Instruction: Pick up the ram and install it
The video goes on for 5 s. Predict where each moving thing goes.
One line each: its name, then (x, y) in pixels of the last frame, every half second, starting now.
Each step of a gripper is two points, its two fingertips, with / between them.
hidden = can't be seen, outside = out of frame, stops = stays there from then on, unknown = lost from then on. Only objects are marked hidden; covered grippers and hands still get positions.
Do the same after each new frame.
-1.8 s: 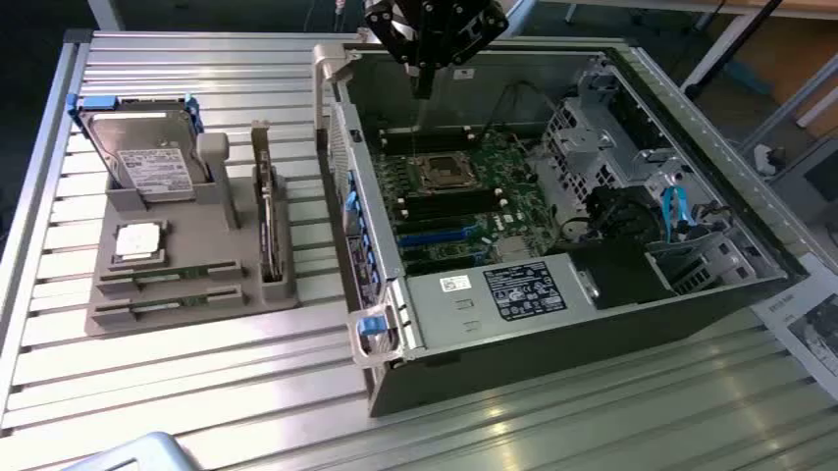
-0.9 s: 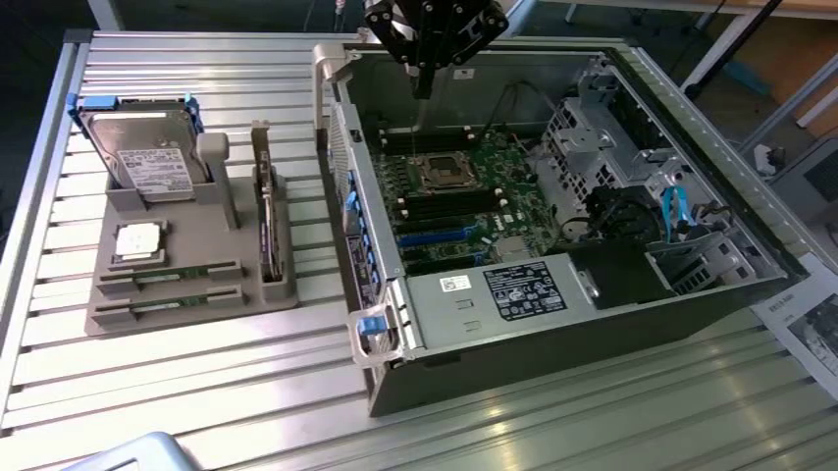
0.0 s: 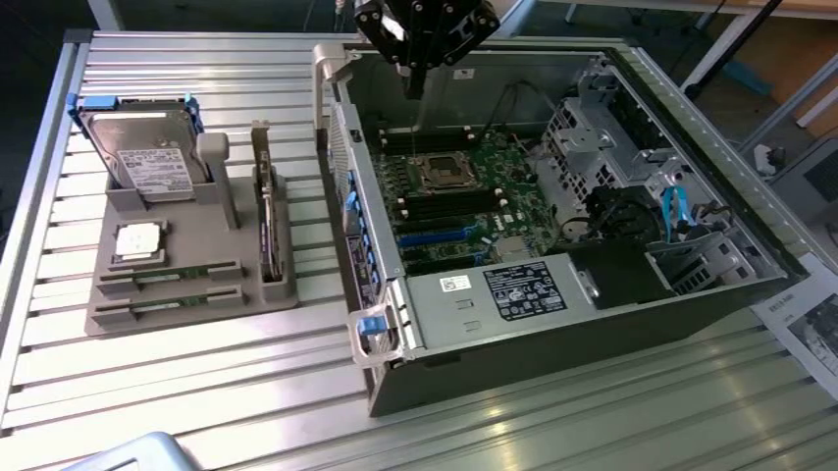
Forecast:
black two-finger gripper: (410, 97)/(418, 97) (401, 97)/(409, 97) (390, 97)/(398, 97) (377, 97)/(385, 97) (364, 98)/(372, 98) (350, 98)/(357, 98) (330, 99)/(338, 99) (306, 100)/(314, 100) (283, 101)/(290, 101) (259, 102)/(267, 102) (216, 104)/(224, 103)

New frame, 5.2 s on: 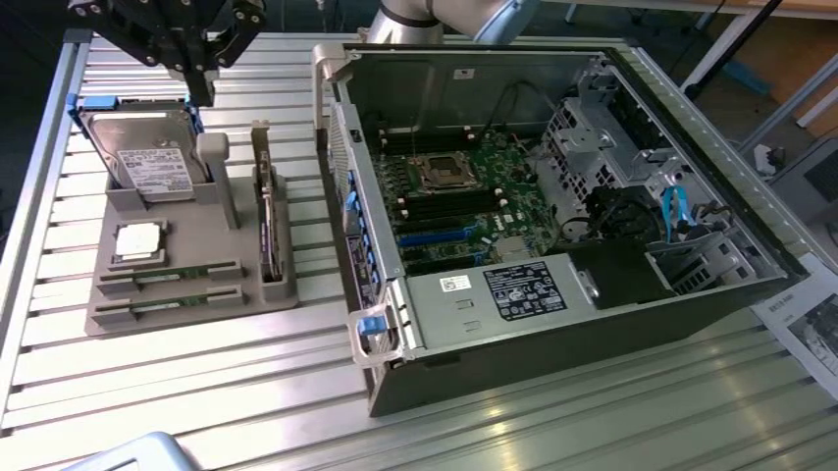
black two-finger gripper: (199, 105)/(207, 103) (179, 106)/(187, 104) (167, 106)/(175, 105) (157, 106)/(165, 105) (151, 107)/(158, 106) (150, 113)/(158, 112) (149, 121)/(157, 120) (148, 131)/(156, 130) (147, 137)/(155, 136) stops

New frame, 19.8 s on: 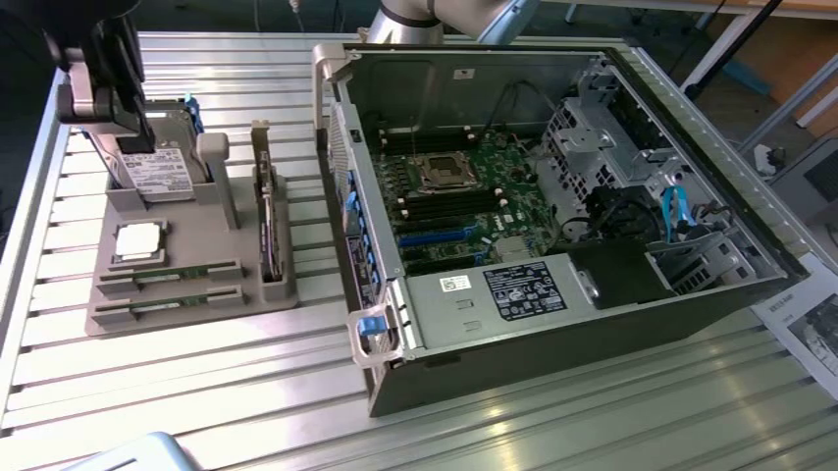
black two-finger gripper: (139, 152)/(139, 145) (140, 158)/(140, 152) (141, 163)/(141, 157) (141, 164)/(141, 158) (142, 166)/(142, 159) (142, 170)/(142, 164) (143, 175)/(143, 168) (144, 182)/(144, 175) (147, 194)/(147, 188) (151, 204)/(151, 199) (154, 213)/(154, 207)

